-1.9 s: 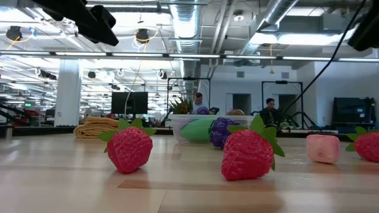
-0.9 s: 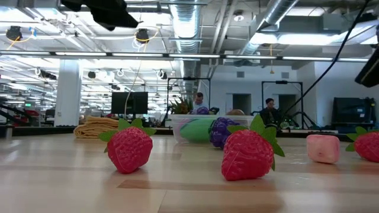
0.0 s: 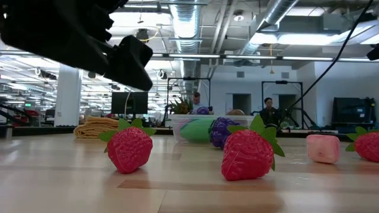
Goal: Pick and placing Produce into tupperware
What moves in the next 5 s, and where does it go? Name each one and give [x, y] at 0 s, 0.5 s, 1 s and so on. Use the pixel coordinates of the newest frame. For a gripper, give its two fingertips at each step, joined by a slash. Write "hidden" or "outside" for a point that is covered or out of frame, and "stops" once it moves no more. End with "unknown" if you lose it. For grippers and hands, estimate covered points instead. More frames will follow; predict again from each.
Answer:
red toy strawberry: [129, 147] [129, 147] [131, 147] [134, 147] [133, 147] [142, 146] [153, 139] [166, 124] [179, 109] [184, 108] [183, 116]
robot's left gripper: [151, 88]/[111, 73] [160, 87]/[119, 74] [162, 98]/[114, 91] [172, 147]/[117, 149] [168, 155]/[115, 157] [158, 155]/[128, 155] [173, 146]/[149, 146] [197, 84]/[191, 86] [189, 97]/[187, 99] [187, 102]/[184, 104] [187, 102]/[184, 104]
robot's right gripper: outside/[371, 56] outside/[369, 54] outside/[366, 50] outside/[367, 50] outside/[368, 55] outside/[368, 57] outside/[369, 57] outside/[374, 59] outside stops

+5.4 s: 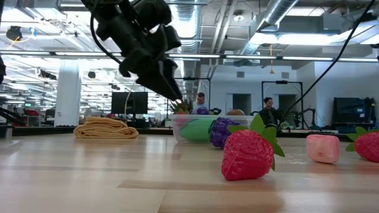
red toy strawberry: [368, 146] [368, 146] [368, 146] [368, 146] [368, 146] [368, 145] [367, 145] [365, 144] [356, 143] [311, 85] [274, 74]
robot's left gripper: [182, 99]/[176, 100] [147, 89]/[137, 88] [109, 83]/[94, 82] [84, 54]/[68, 53] outside outside outside outside outside outside outside
robot's right gripper: outside outside outside outside/[364, 113] outside/[366, 128] [374, 156]/[361, 153] [370, 157]/[358, 153] [364, 155]/[357, 152] [351, 149]/[347, 147] [303, 90]/[303, 90] [268, 80]/[271, 77]

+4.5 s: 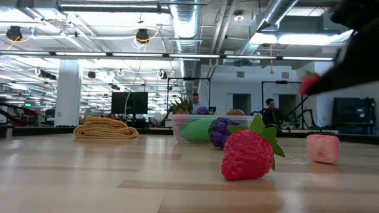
red toy strawberry: [311, 85] [274, 74] [253, 84] [236, 92] hidden hidden hidden hidden hidden hidden hidden
robot's right gripper: [303, 90]/[303, 90] [268, 80]/[271, 77] [247, 87]/[250, 85] [229, 104]/[231, 103] [226, 116]/[229, 114] [228, 114]/[231, 112] [234, 72]/[235, 75] [280, 30]/[265, 45] outside outside outside

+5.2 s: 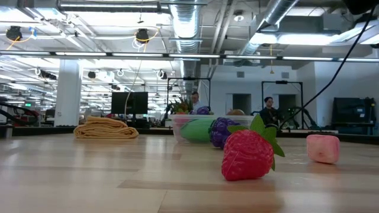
toy orange: hidden hidden hidden hidden hidden hidden hidden hidden hidden [75, 44] [109, 50]
robot's left gripper: outside outside outside outside outside outside outside outside outside [83, 59]/[59, 51] [142, 64]/[137, 68]

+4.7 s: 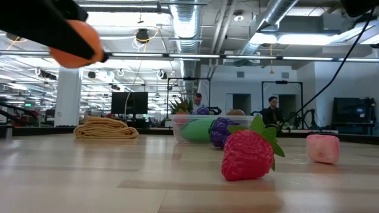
toy orange: [75, 44] [131, 54] [178, 62] [194, 65] [205, 72] [215, 83] [218, 90] [219, 91] [221, 93] [223, 98] [226, 101]
robot's left gripper: [108, 59]/[96, 56] [162, 65]/[159, 69] [194, 69]/[195, 71] [205, 68]/[206, 66] [219, 77]/[220, 74] [230, 86]/[232, 82] [234, 94]/[236, 90] [232, 97]/[234, 94] [234, 96]/[234, 92] [234, 95]/[235, 91] [241, 107]/[242, 105]
robot's right gripper: outside outside outside outside outside outside stops

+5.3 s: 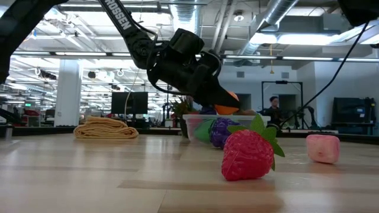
robot's left gripper: [240, 110]/[240, 107] [242, 107]/[243, 102] [245, 88]/[245, 81] outside outside [164, 45]/[127, 24] [132, 72]/[129, 84] [107, 58]/[111, 62] [127, 36]/[103, 18] [132, 61]/[117, 49] [132, 63]/[118, 52]
robot's right gripper: outside/[351, 1] outside/[350, 1] outside/[348, 2] [374, 19]/[339, 37] [333, 66]/[315, 73] [330, 65]/[313, 73] [328, 56]/[312, 62] [346, 73]/[333, 77] [361, 99]/[347, 106] [358, 123]/[340, 126] [329, 138]/[317, 137]

